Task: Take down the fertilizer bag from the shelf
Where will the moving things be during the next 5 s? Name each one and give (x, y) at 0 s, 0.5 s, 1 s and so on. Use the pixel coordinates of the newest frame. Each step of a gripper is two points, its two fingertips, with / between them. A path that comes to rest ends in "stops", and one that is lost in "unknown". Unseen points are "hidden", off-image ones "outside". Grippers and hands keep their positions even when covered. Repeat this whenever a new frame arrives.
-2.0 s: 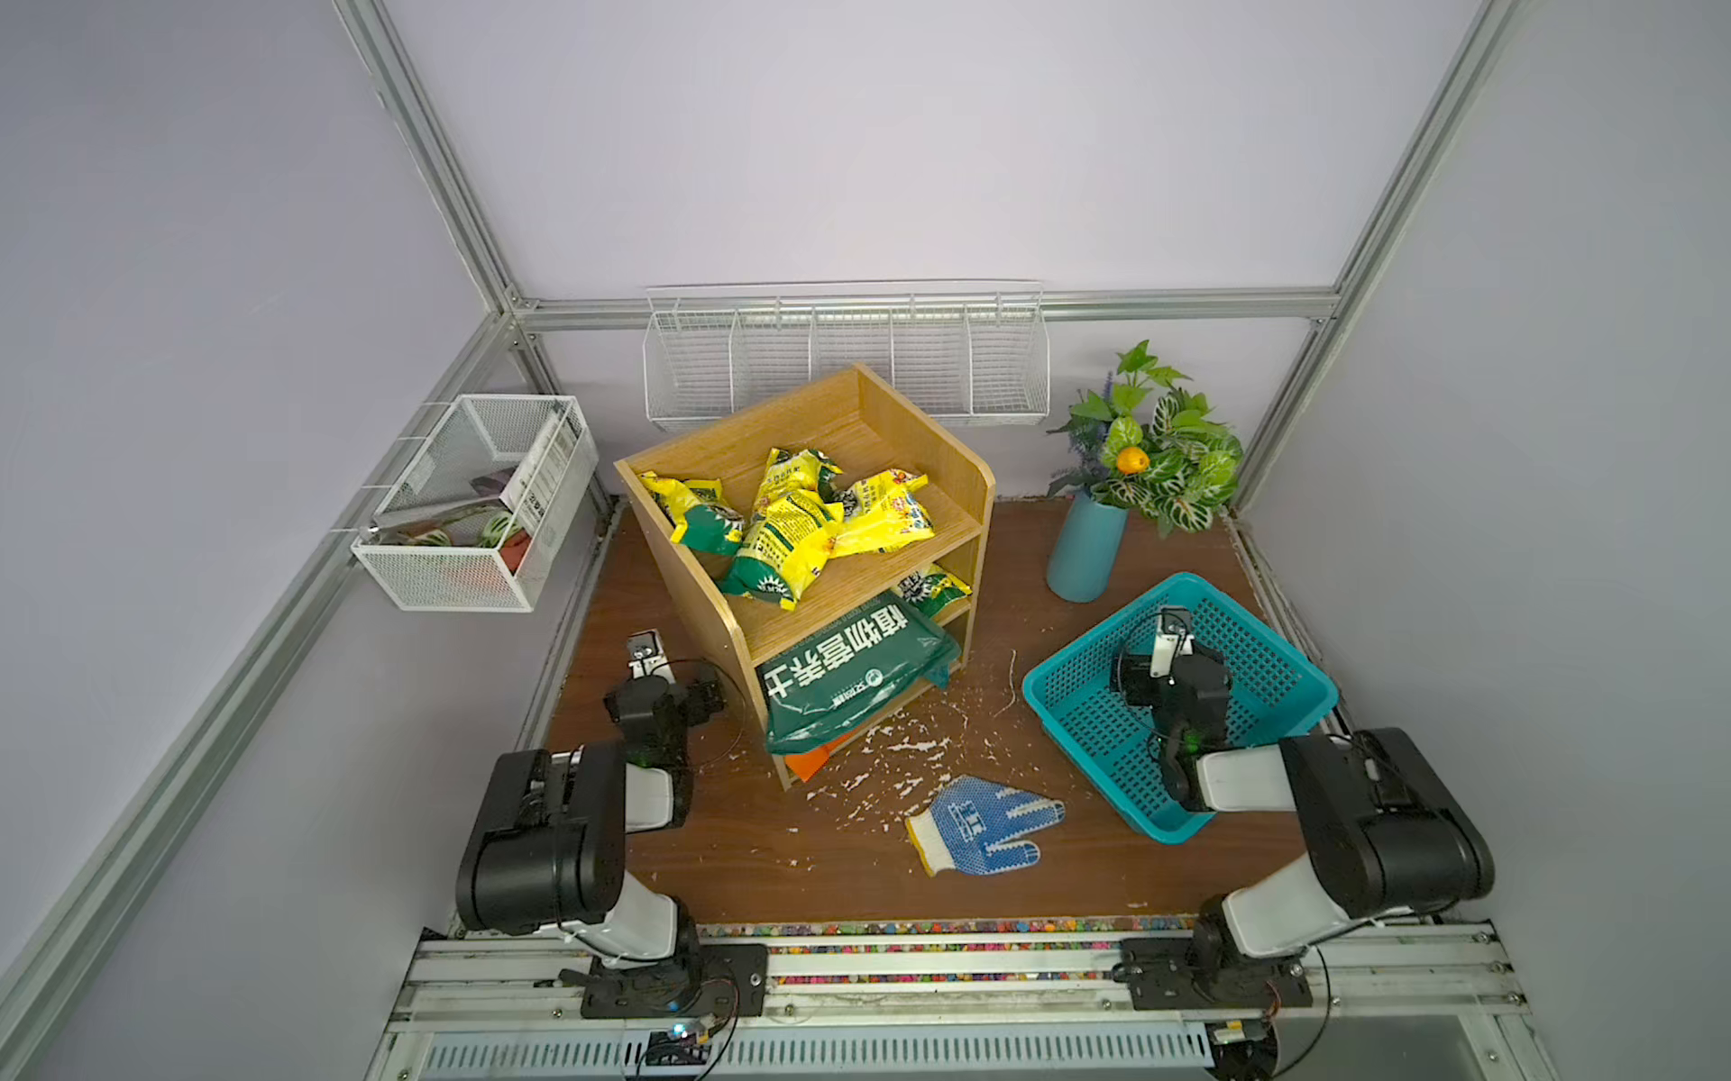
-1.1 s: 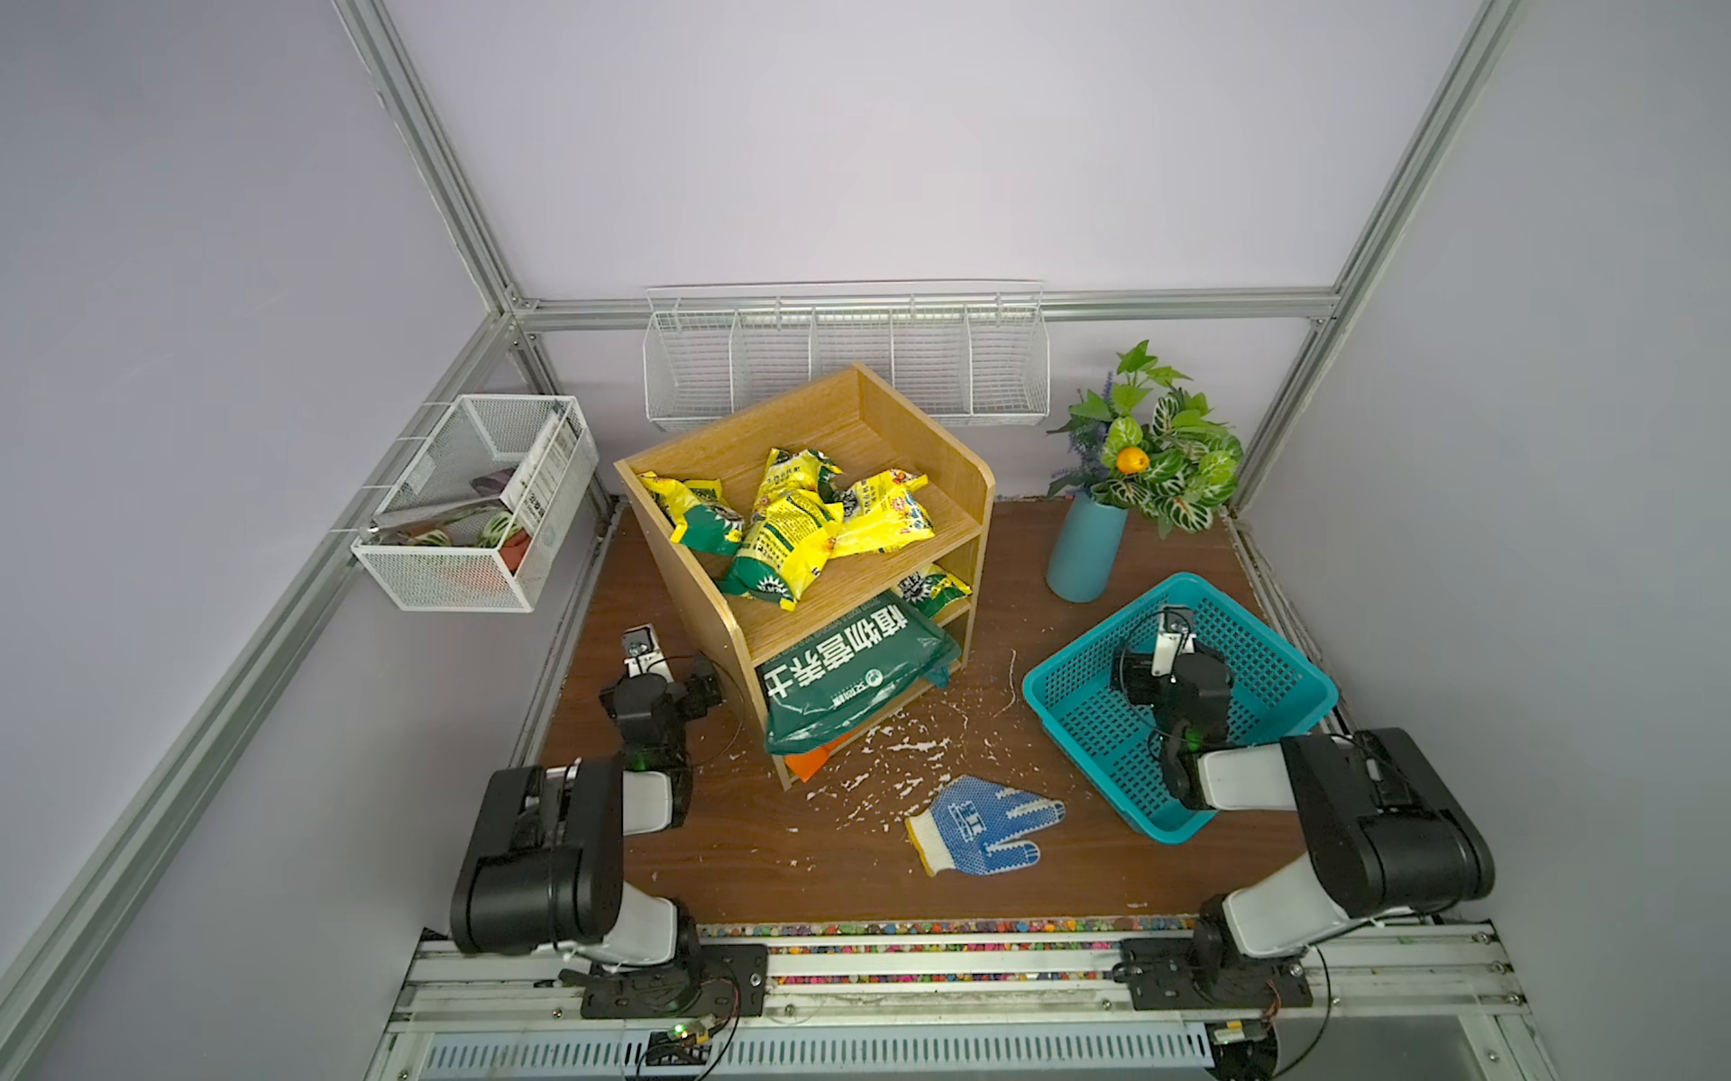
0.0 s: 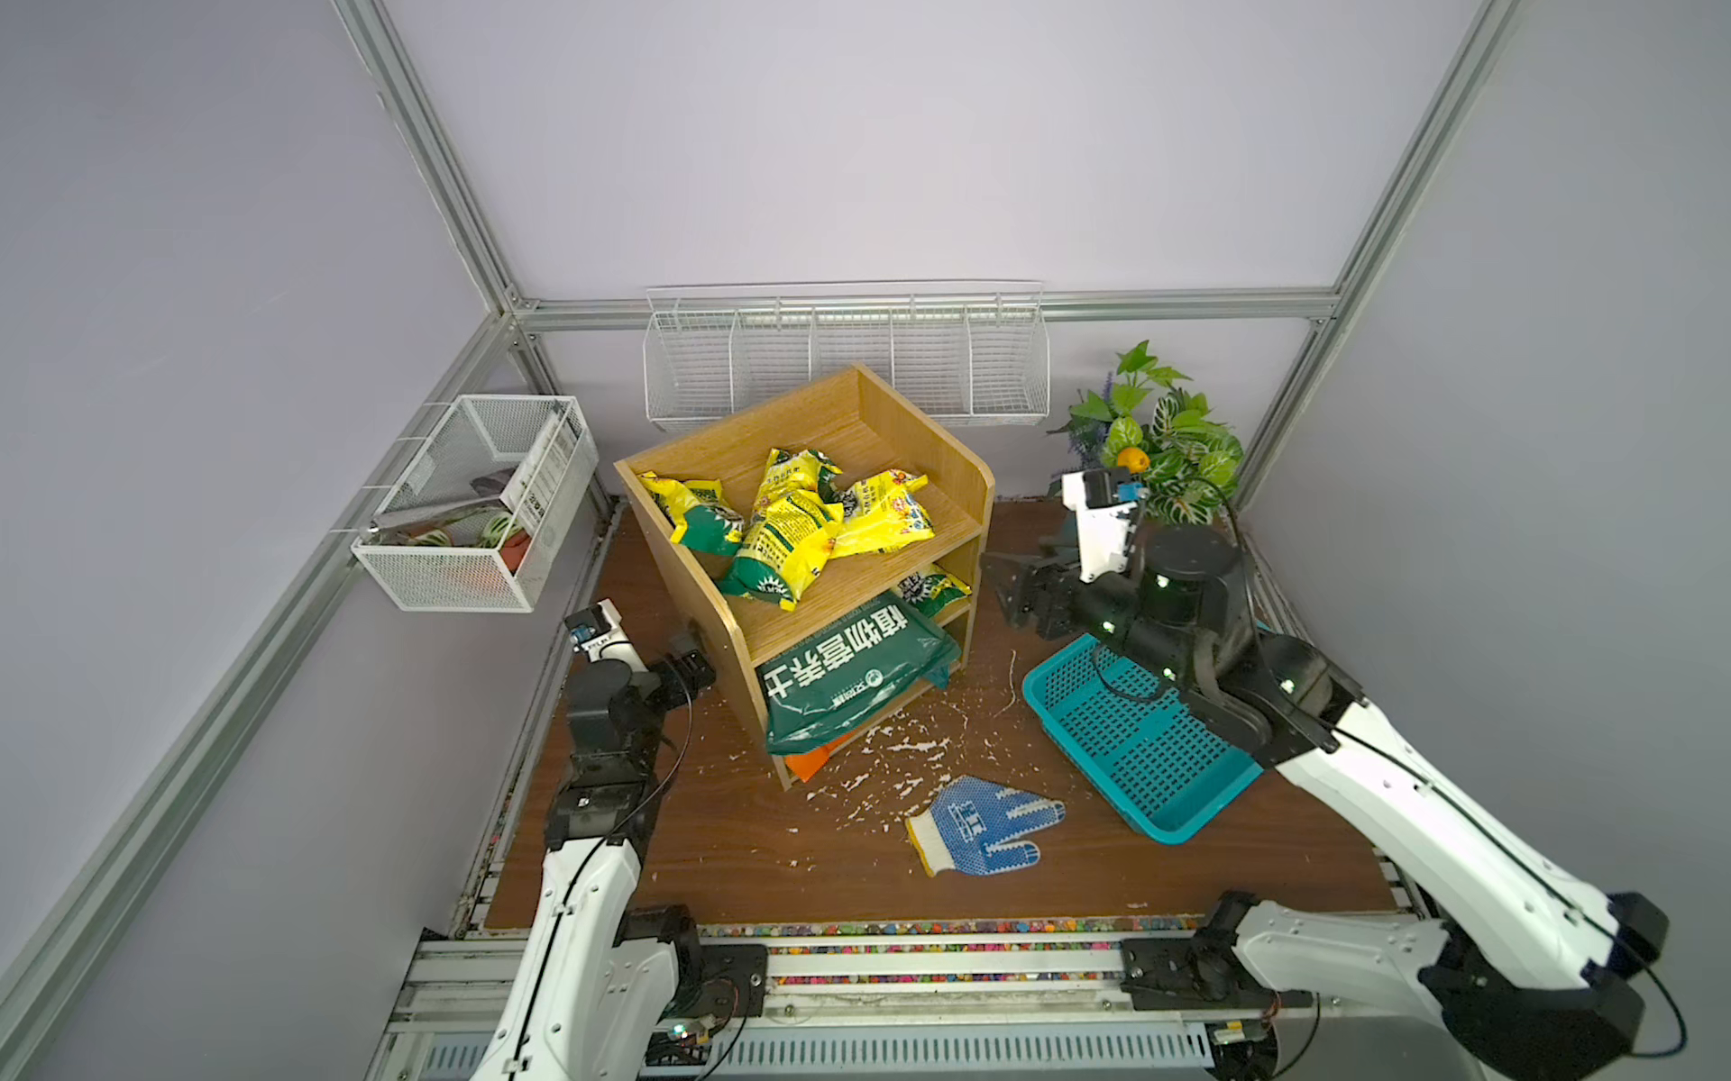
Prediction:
dark green soil bag: (844, 657) (844, 657) (844, 656) (847, 654) (847, 654) (848, 659) (873, 678) (928, 711) (1043, 780) (1063, 680) (1103, 590)
robot's left gripper: (623, 653)/(692, 624) (618, 648)/(687, 618) (618, 648)/(687, 618) (611, 649)/(680, 618) (605, 654)/(675, 621) (602, 658)/(672, 623) (591, 674)/(661, 633) (638, 719)/(704, 677) (648, 710)/(706, 683) (672, 528)/(722, 528) (880, 541)/(934, 562)
robot's right gripper: (984, 558)/(1042, 543) (889, 553)/(942, 539) (908, 651)/(956, 646) (885, 646)/(922, 658) (894, 683)/(929, 698) (832, 667)/(834, 668) (885, 686)/(887, 686) (971, 721)/(973, 720) (1033, 724)/(1036, 723) (1072, 645)/(1075, 644) (1126, 535)/(1130, 535)

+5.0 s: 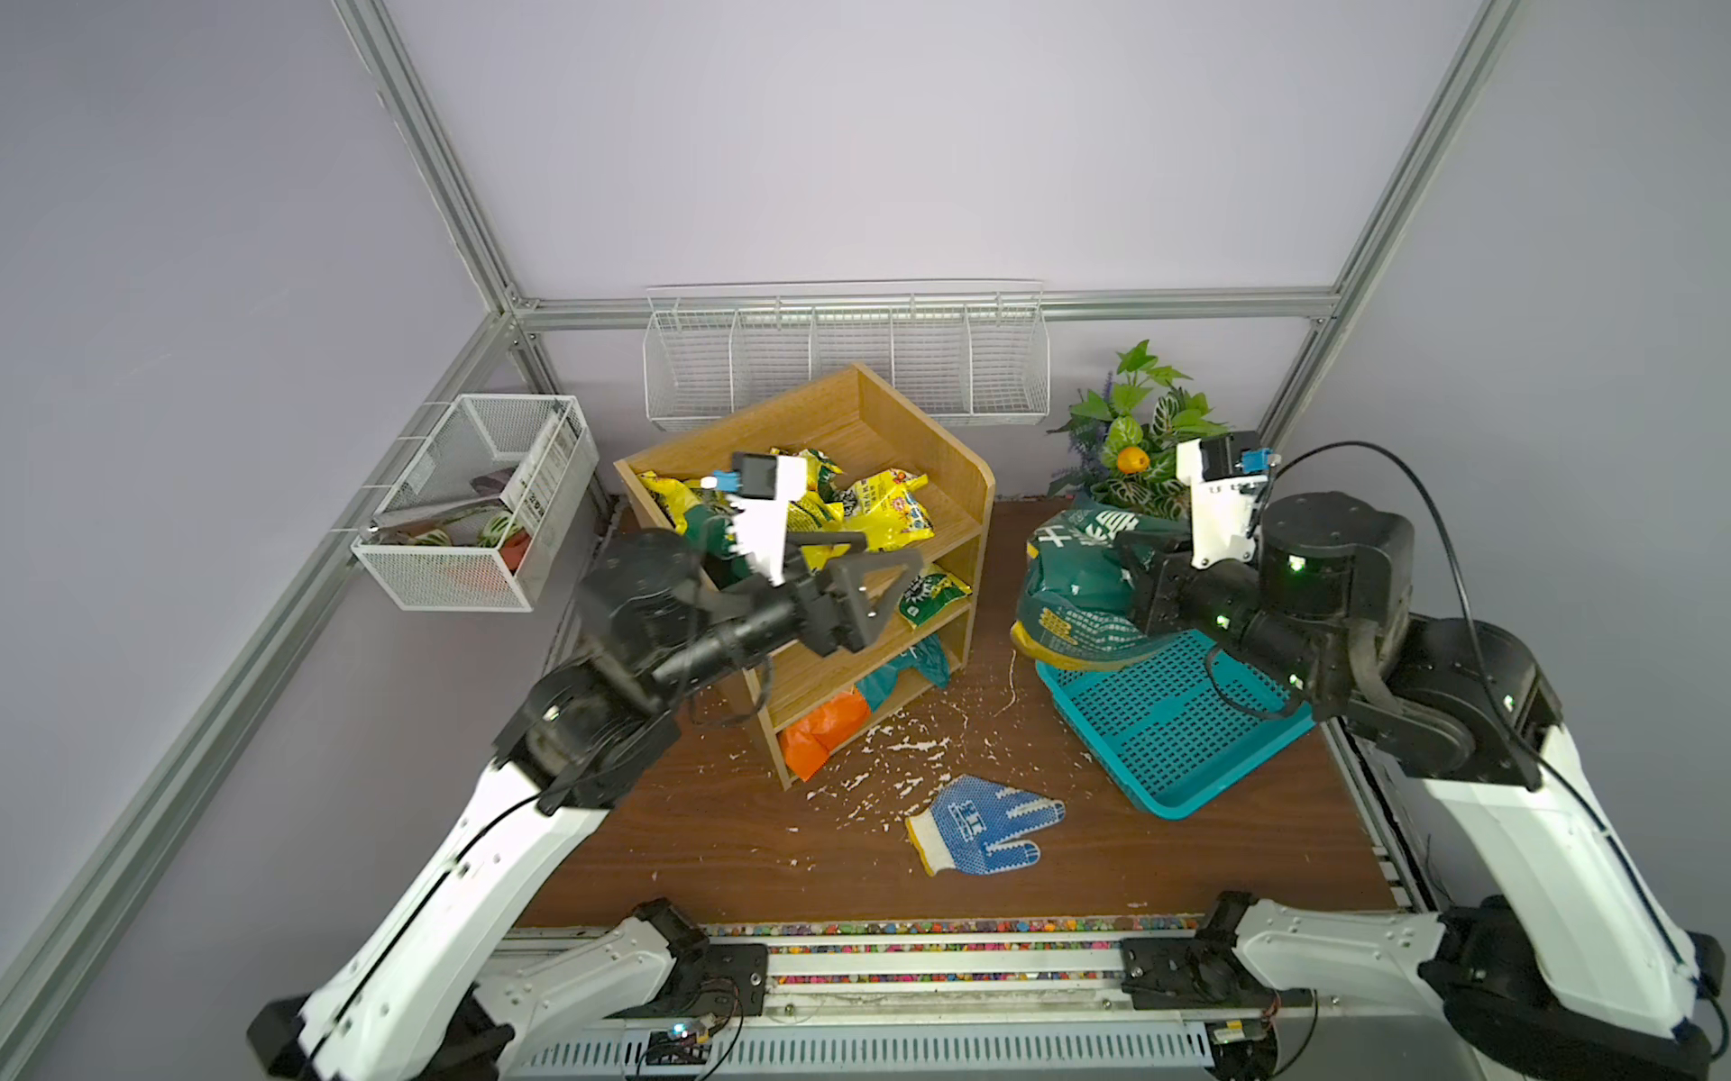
dark green soil bag: (1098, 589) (1155, 617) (1139, 675) (1112, 674) (1085, 673) (1093, 670) (1101, 668) (1101, 668) (1143, 668) (1171, 636) (1203, 617)
teal plastic basket: (1187, 684) (1188, 685) (1185, 688) (1158, 685) (1131, 681) (1129, 681) (1128, 681) (1128, 681) (1141, 689) (1144, 687) (1158, 683)
robot's left gripper: (864, 538)/(916, 557) (973, 588)/(1030, 620) (970, 634)/(1026, 667) (960, 624)/(1020, 658) (954, 619)/(1016, 652) (977, 651)/(1035, 677) (990, 655)/(1048, 678) (990, 646)/(1050, 673) (982, 646)/(1043, 674) (969, 657)/(1030, 687) (956, 658)/(1017, 688)
robot's right gripper: (1120, 537)/(1124, 536) (1190, 552)/(1194, 552) (1111, 645)/(1114, 646) (1030, 626)/(1077, 645) (1081, 644)/(1152, 643) (1148, 679)/(1225, 680) (1123, 657)/(1183, 661) (1125, 655)/(1127, 655) (1169, 645)/(1171, 645) (1221, 609)/(1223, 611) (1239, 575)/(1240, 577)

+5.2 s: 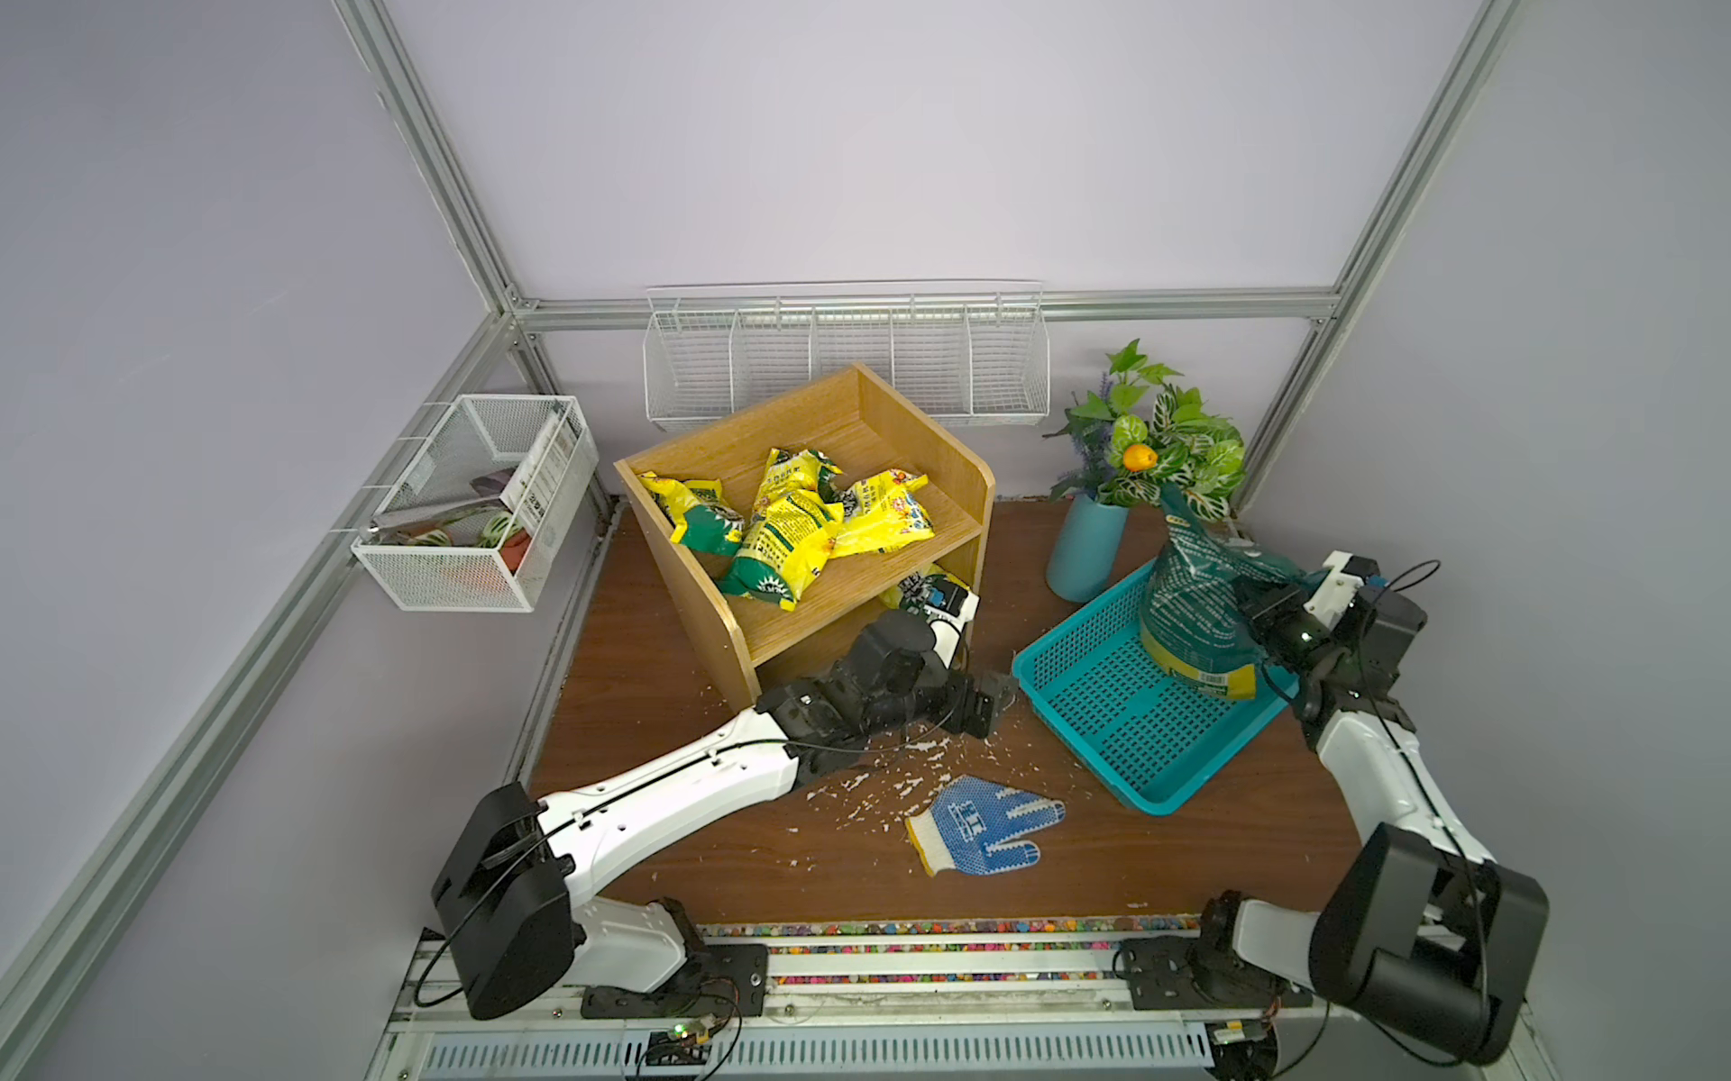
robot's left gripper: (954, 656)/(1016, 686) (953, 656)/(1016, 686) (955, 656)/(1017, 687) (963, 656)/(1024, 687) (1013, 646)/(1070, 677) (1011, 647)/(1068, 679) (964, 665)/(1021, 707) (876, 692)/(939, 735) (821, 698)/(890, 729) stops
robot's right gripper: (1237, 578)/(1238, 580) (1266, 579)/(1277, 607) (1301, 550)/(1326, 590) (1291, 564)/(1329, 603) (1284, 579)/(1331, 623) (1279, 607)/(1342, 655) (1169, 649)/(1224, 672) (957, 707)/(1005, 717) (870, 684)/(900, 702) (867, 674)/(870, 677) (892, 703)/(893, 704)

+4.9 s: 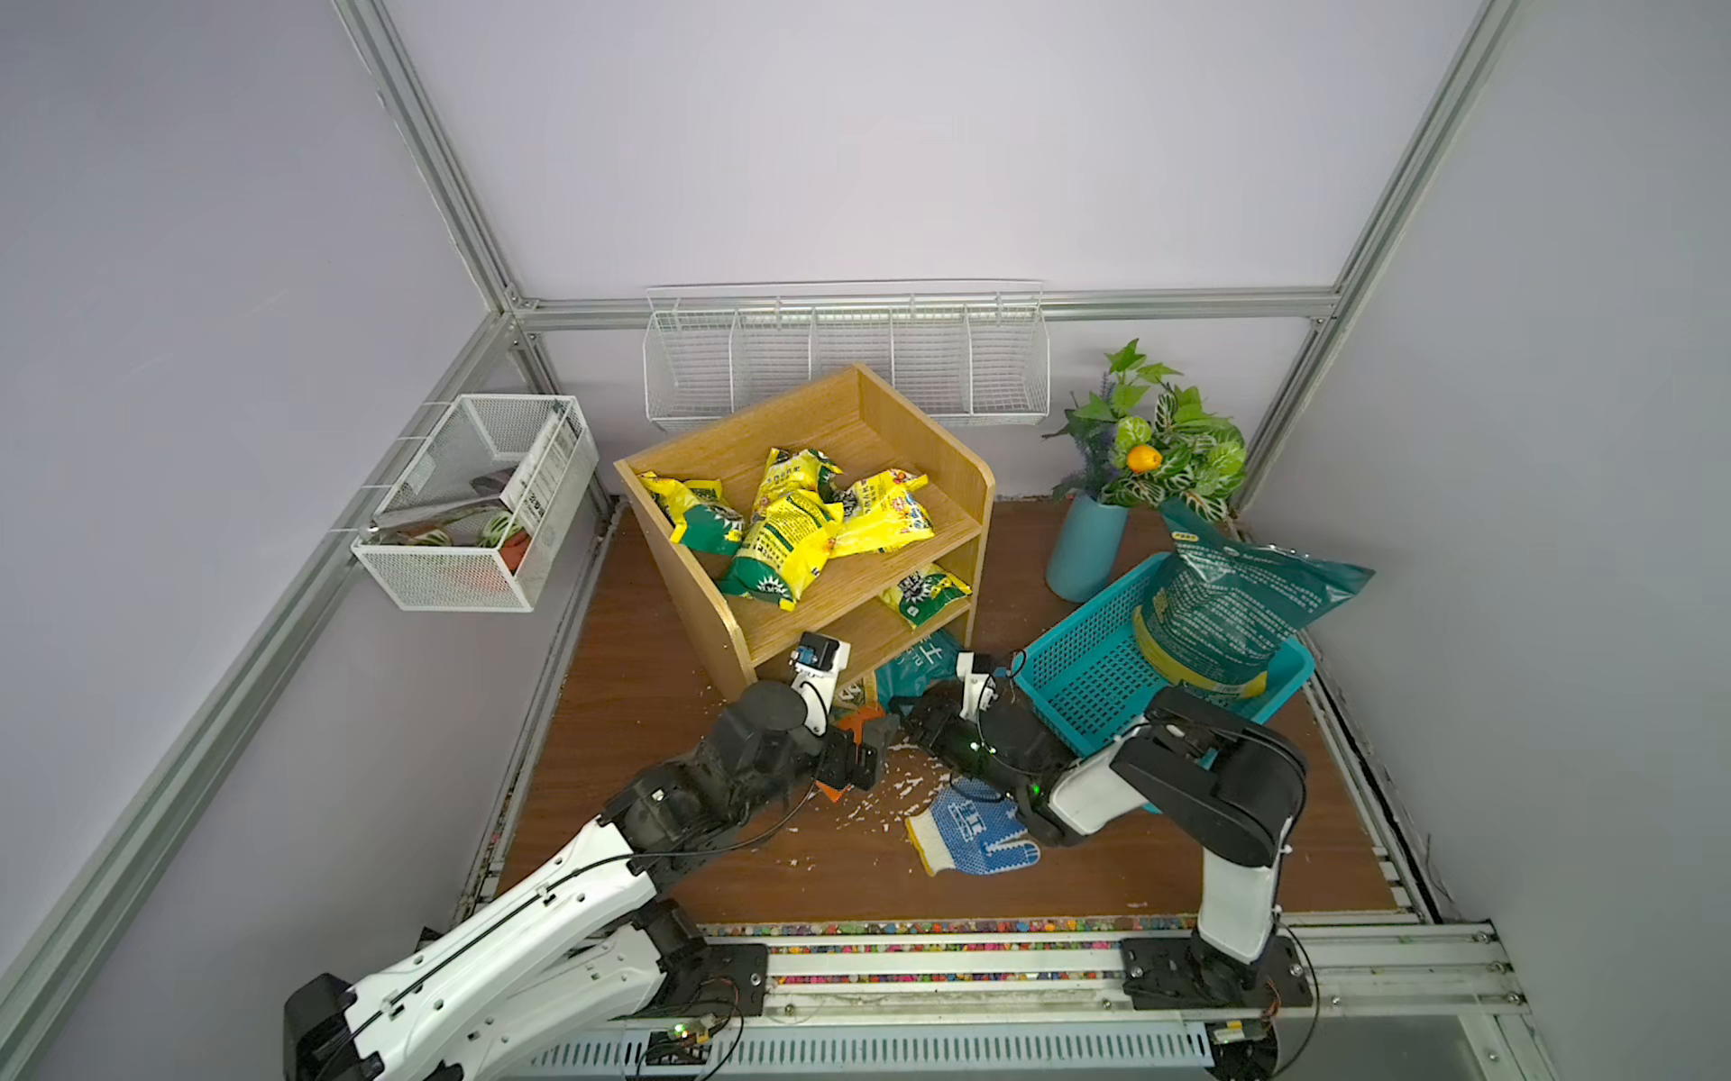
teal and orange soil bag: (868, 703) (865, 705) (865, 697) (897, 724) (974, 716) (1068, 626) (1111, 599) (1134, 588) (1124, 623) (1131, 639) (1141, 646)
robot's left gripper: (825, 691)/(894, 720) (824, 690)/(894, 718) (824, 688)/(893, 716) (824, 685)/(894, 712) (829, 677)/(900, 704) (862, 679)/(928, 710) (900, 672)/(961, 706) (941, 656)/(999, 693) stops
robot's right gripper: (892, 701)/(893, 703) (873, 688)/(887, 704) (883, 686)/(884, 688) (907, 710)/(909, 712) (984, 717)/(987, 718) (1080, 622)/(1085, 622) (1123, 638)/(1128, 636) (1147, 595)/(1152, 594) (1120, 634)/(1125, 633) (1128, 654)/(1144, 651) (1177, 617)/(1241, 624)

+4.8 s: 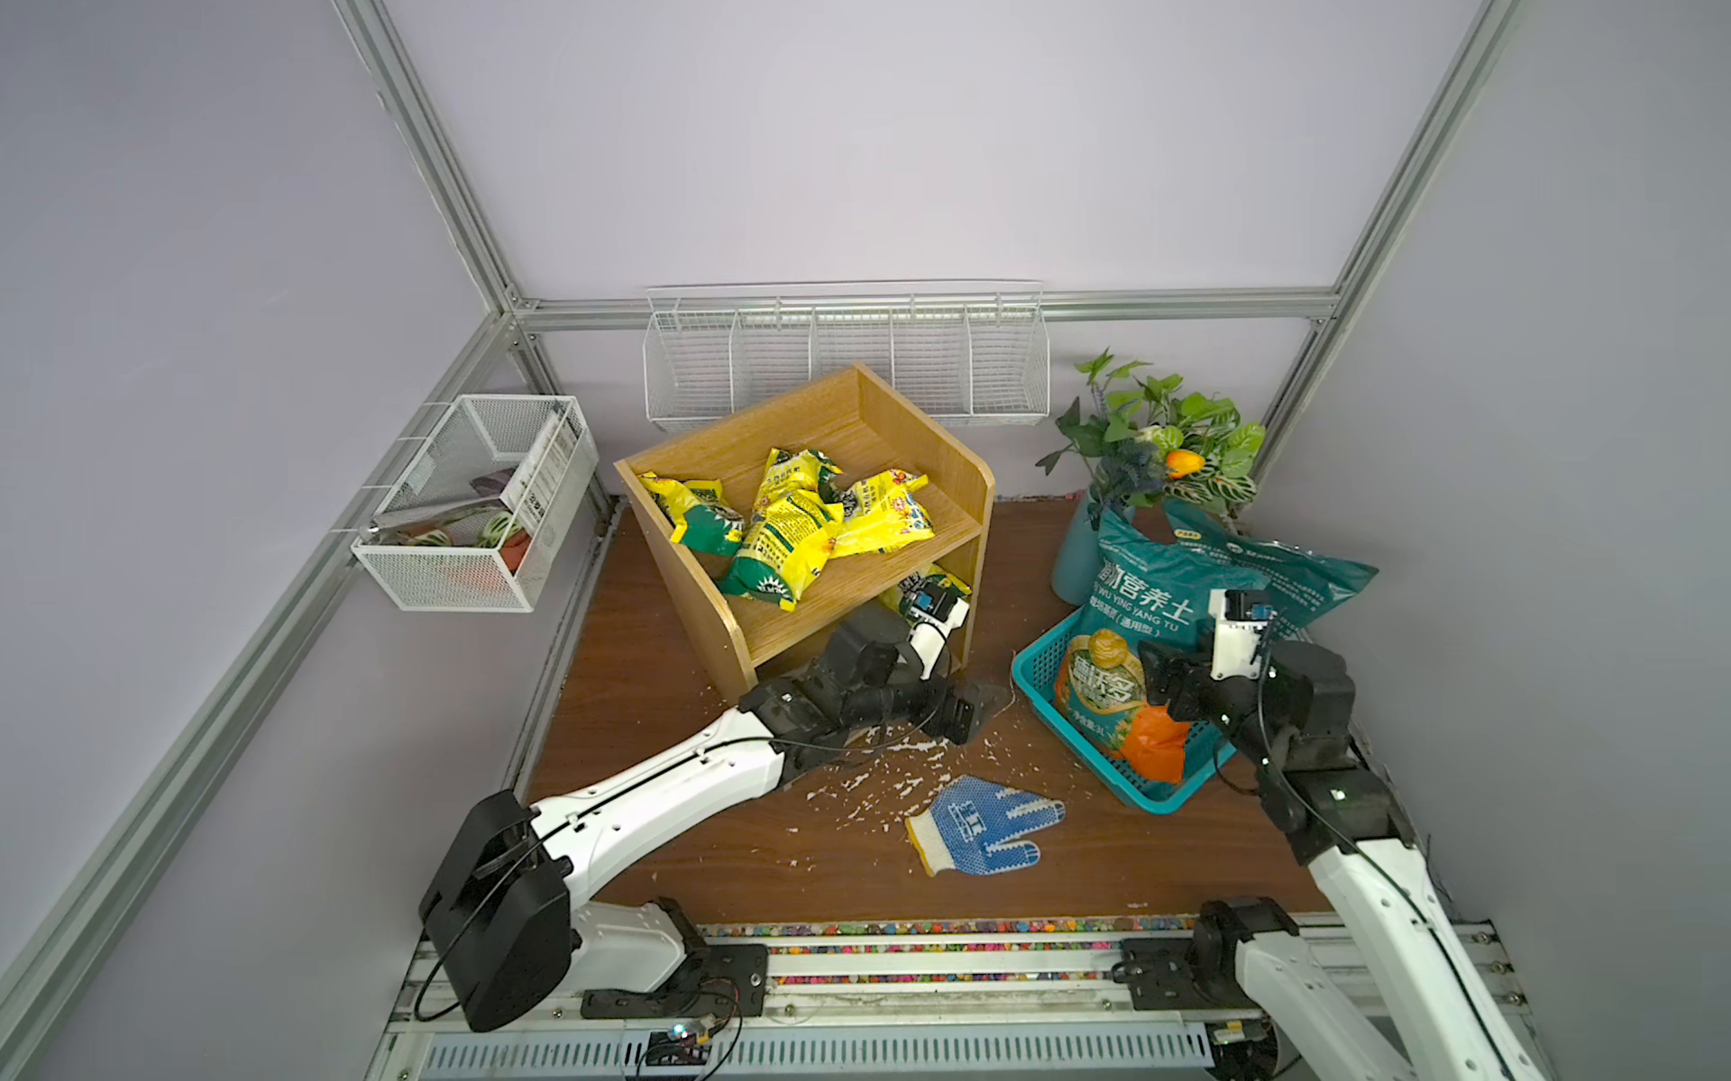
teal and orange soil bag: (1141, 646) (1140, 646) (1139, 646) (1136, 642) (1131, 640) (1134, 643) (1153, 643) (1172, 643) stops
robot's left gripper: (948, 661)/(1004, 697) (948, 660)/(1004, 696) (938, 663)/(995, 700) (933, 661)/(991, 698) (930, 660)/(989, 695) (929, 662)/(988, 698) (926, 665)/(985, 701) (922, 668)/(982, 703) (914, 668)/(975, 703) (892, 678)/(952, 719) (867, 691)/(930, 728)
robot's right gripper: (1140, 644)/(1196, 644) (1178, 585)/(1245, 596) (1178, 588)/(1244, 615) (1172, 577)/(1223, 603) (1169, 585)/(1171, 586) (1184, 591)/(1187, 592) (1237, 583)/(1239, 584) (1239, 596)/(1278, 614) (1247, 545)/(1295, 562) (990, 543)/(1033, 532) (905, 538)/(948, 526)

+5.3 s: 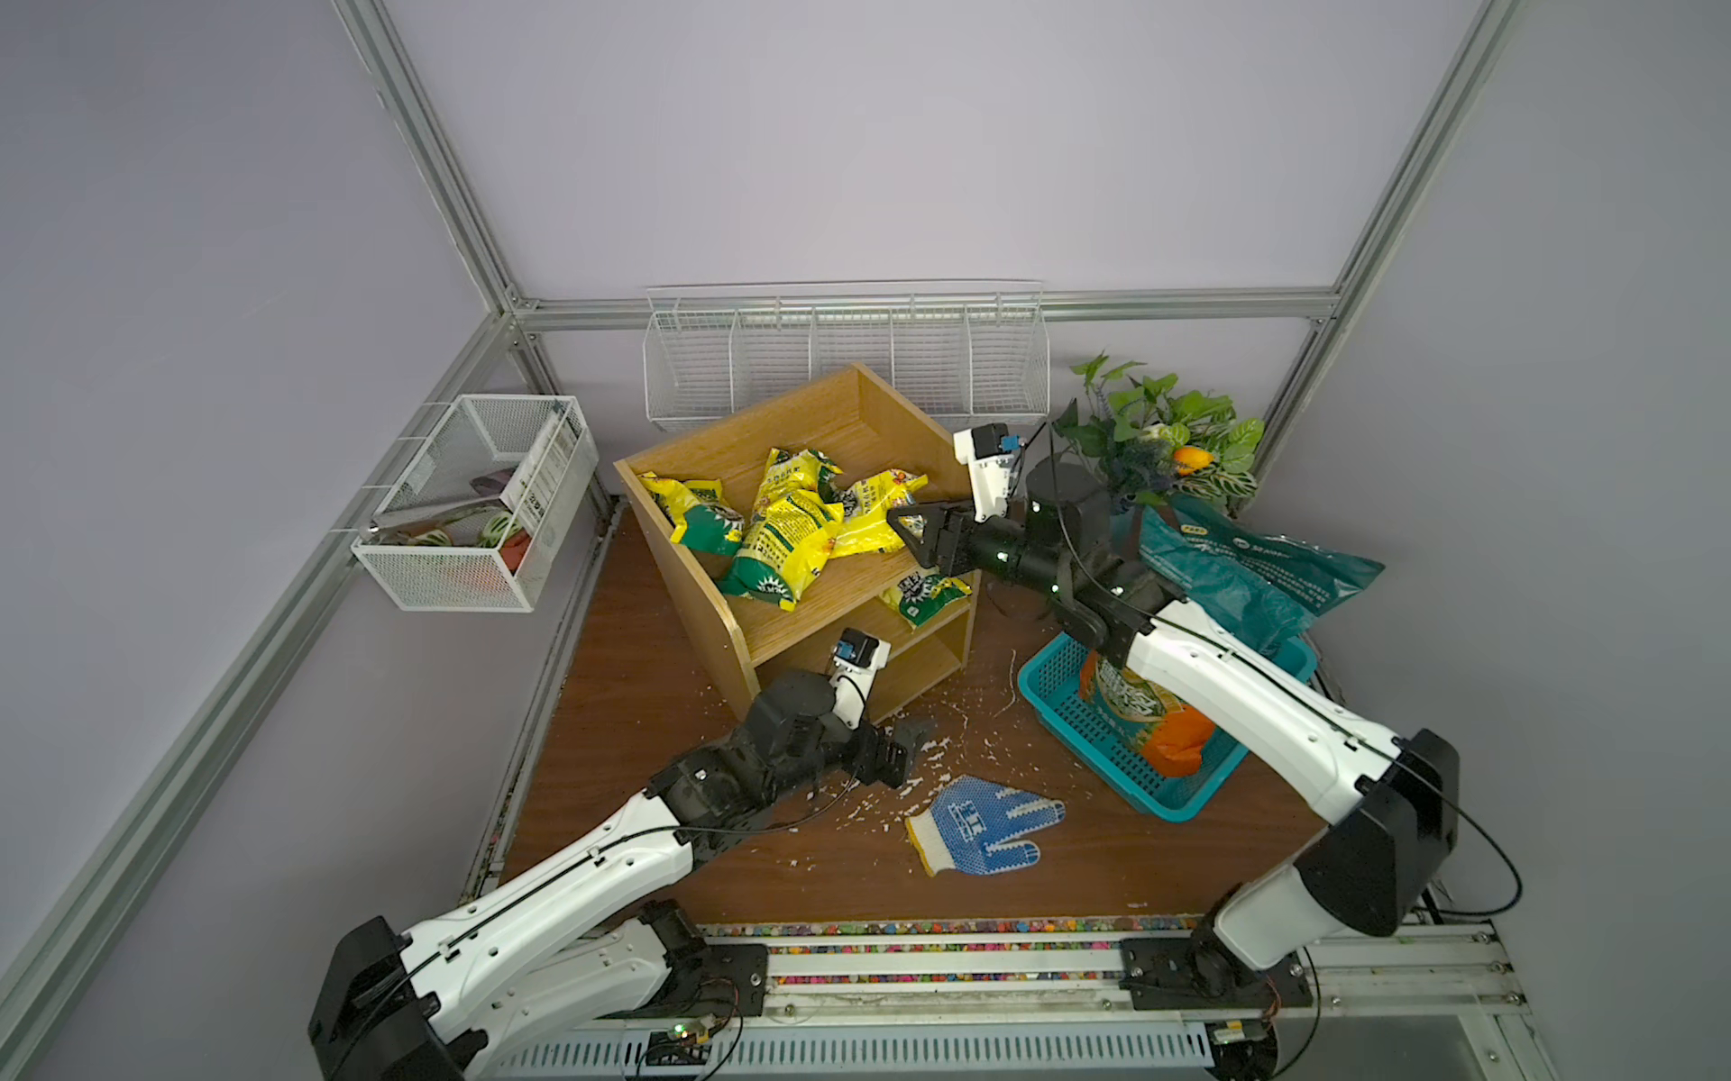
small yellow fertilizer bag: (882, 513) (934, 503) (1039, 546) (1077, 637) (1072, 662) (1068, 675) stops
yellow and green fertilizer bag: (782, 551) (782, 551) (782, 551) (782, 551) (782, 551) (782, 551) (782, 551) (782, 551) (779, 551) (792, 546) (855, 527)
robot's right gripper: (888, 515)/(918, 509) (921, 506)/(923, 506) (1092, 515)/(1096, 513) (1089, 646)/(1092, 645) (1081, 643)/(1085, 642) (1063, 659)/(1066, 658) (1038, 679)/(1069, 670) (1029, 545)/(1076, 535) (840, 547)/(879, 528) (811, 520)/(813, 519) (918, 478)/(921, 477)

